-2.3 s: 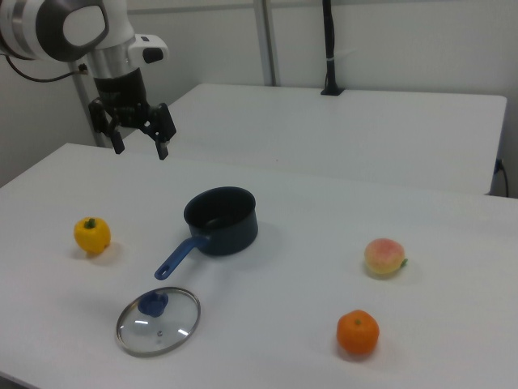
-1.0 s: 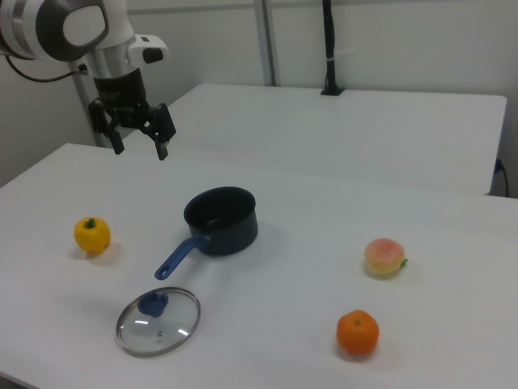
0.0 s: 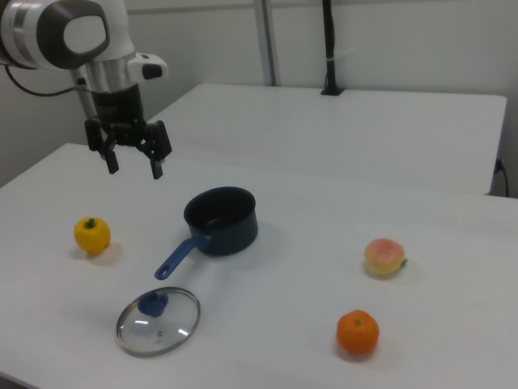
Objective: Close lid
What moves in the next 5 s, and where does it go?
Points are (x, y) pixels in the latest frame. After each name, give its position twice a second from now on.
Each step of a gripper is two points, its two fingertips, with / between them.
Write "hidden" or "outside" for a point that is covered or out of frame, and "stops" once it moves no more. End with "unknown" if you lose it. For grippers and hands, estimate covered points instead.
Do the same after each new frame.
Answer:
glass lid with blue knob: (158, 321) (158, 321) (158, 321) (158, 321) (158, 321) (157, 320) (156, 319) (151, 317) (127, 309) (103, 300) (84, 246)
gripper: (158, 177)/(118, 172) (147, 213)/(106, 207) (138, 241)/(92, 236) (131, 288)/(85, 285) (163, 291)/(124, 287) (172, 297)/(136, 290) (173, 306)/(139, 300) (169, 308)/(145, 304) (153, 318)/(129, 314) (124, 300)/(99, 298) (103, 235)/(77, 233)

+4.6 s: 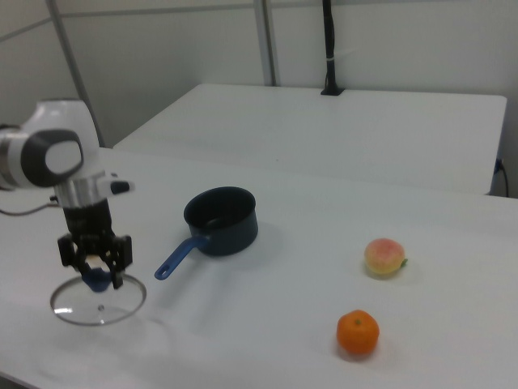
glass lid with blue knob: (98, 298) (82, 233) (112, 193) (151, 198) (190, 203) (211, 206) (213, 205) (216, 206) (219, 207) stops
gripper: (119, 289)/(94, 288) (101, 223)/(76, 221) (132, 181)/(108, 180) (195, 176)/(173, 177) (221, 195)/(200, 197) (223, 196)/(202, 199) (226, 194)/(205, 197) (231, 194)/(210, 197) (235, 197)/(215, 200) (238, 187)/(207, 191) (201, 163)/(171, 159)

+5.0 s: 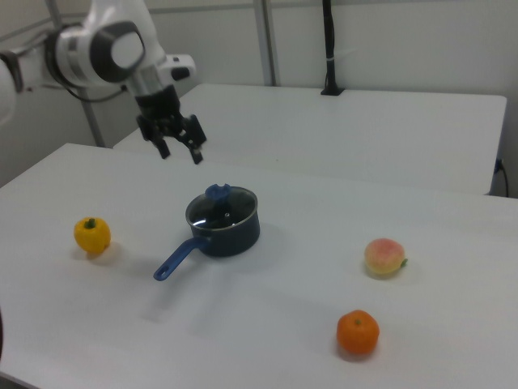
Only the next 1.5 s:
gripper: (199, 163)/(169, 158) (163, 144)/(132, 135) (153, 150)/(120, 138) (165, 151)/(127, 144)

